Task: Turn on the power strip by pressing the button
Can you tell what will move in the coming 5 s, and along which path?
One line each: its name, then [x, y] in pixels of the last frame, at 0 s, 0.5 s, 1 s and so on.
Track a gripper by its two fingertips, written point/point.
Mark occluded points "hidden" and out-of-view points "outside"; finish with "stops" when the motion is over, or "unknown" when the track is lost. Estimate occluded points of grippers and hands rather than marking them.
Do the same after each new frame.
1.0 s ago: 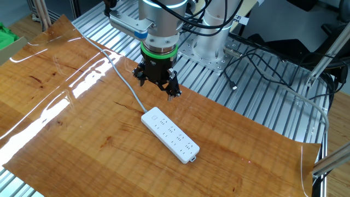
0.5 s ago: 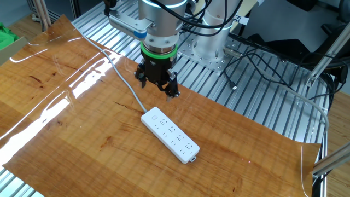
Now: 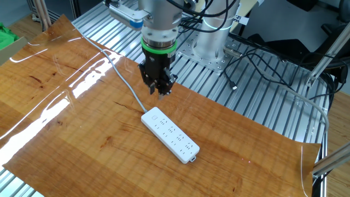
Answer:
gripper: [160, 98]/[152, 93] [155, 97]/[155, 97] [155, 97]/[155, 97] [154, 98]/[154, 98] [155, 98]/[155, 98] [155, 99]/[155, 99] [155, 101]/[155, 101] [154, 105]/[154, 105] [155, 109]/[153, 108] [156, 112]/[152, 109] [157, 115]/[150, 110]

